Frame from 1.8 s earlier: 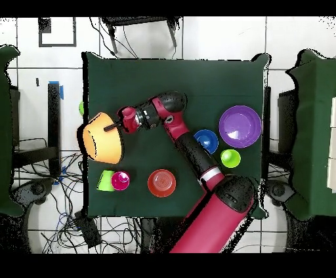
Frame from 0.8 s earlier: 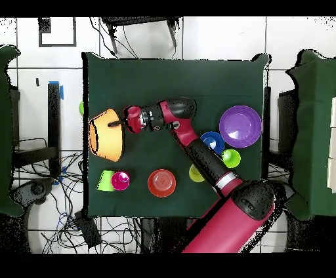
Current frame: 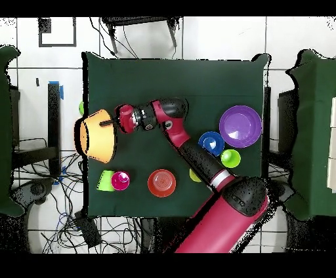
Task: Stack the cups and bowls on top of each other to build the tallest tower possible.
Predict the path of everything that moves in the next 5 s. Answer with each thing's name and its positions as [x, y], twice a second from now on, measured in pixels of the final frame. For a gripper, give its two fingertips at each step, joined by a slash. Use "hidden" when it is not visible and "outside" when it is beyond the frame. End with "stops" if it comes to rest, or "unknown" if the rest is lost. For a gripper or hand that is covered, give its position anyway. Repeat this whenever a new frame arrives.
large orange bowl: [97, 136] [97, 134] [100, 131] [102, 129] [104, 129] [109, 127] [116, 127] [120, 126] [120, 123] [122, 122] [125, 121]
robot gripper: [100, 124]/[103, 125] [99, 122]/[102, 124] [103, 115]/[107, 117] [104, 110]/[108, 112] [106, 110]/[109, 112] [108, 107]/[112, 109] [111, 100]/[114, 105] [113, 99]/[116, 104] [115, 99]/[118, 104] [117, 100]/[121, 104] [120, 99]/[123, 102]

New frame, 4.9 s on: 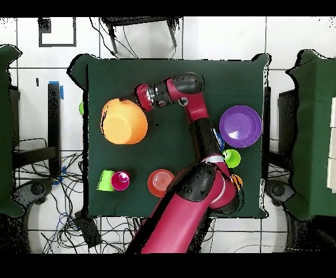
large orange bowl: [124, 122] [126, 118] [130, 112] [137, 99] [145, 87] [150, 80] [155, 79] [160, 82] [161, 87] stops
robot gripper: [119, 100]/[122, 103] [122, 95]/[125, 99] [125, 88]/[128, 92] [130, 74]/[133, 79] [137, 62]/[140, 66] [142, 53]/[145, 59] [150, 50]/[153, 57] [161, 56]/[165, 62] [178, 69]/[182, 76] [184, 82]/[187, 89] [177, 92]/[180, 100]

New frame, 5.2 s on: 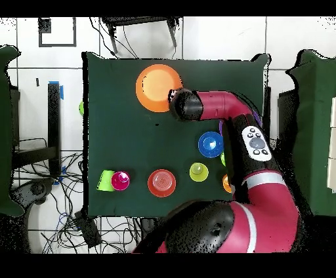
large orange bowl: [159, 88] [159, 88] [159, 88] [159, 88] [159, 88] [159, 88] [159, 88] [159, 88] [159, 88] [159, 88] [151, 88]
robot gripper: [173, 96]/[176, 103] [165, 105]/[168, 113] [162, 103]/[164, 112] [151, 94]/[152, 103] [133, 82]/[133, 91] [144, 78]/[144, 88] [160, 83]/[160, 92] [167, 88]/[167, 97] [180, 91]/[180, 100] [180, 93]/[180, 101] [170, 95]/[169, 104]

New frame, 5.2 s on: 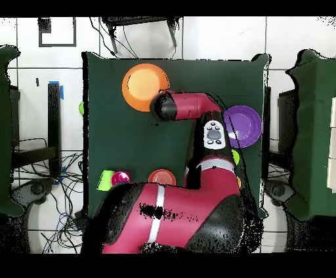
large orange bowl: [146, 88] [138, 86] [130, 85] [128, 84] stops
robot gripper: [164, 97]/[163, 105] [156, 97]/[155, 105] [148, 97]/[147, 105] [147, 99]/[146, 107] [154, 102]/[153, 111] [170, 102]/[170, 111] [195, 99]/[195, 108] [210, 103]/[210, 111] [208, 104]/[208, 113] [206, 104]/[207, 113] [210, 104]/[211, 112]

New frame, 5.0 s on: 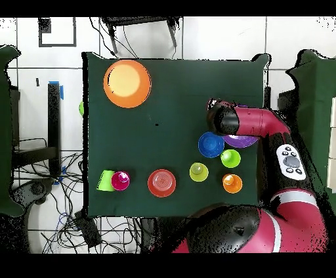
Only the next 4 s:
purple bowl: [240, 126] [240, 126] [240, 126] [244, 130] [247, 135] [250, 137] [250, 137] [253, 135] [253, 132]
robot gripper: [210, 104]/[211, 112] [213, 106]/[213, 114] [215, 107]/[216, 116] [221, 113]/[221, 121] [227, 119]/[227, 127] [224, 125]/[225, 133] [221, 130]/[222, 137] [224, 127]/[225, 135] [224, 123]/[225, 131]

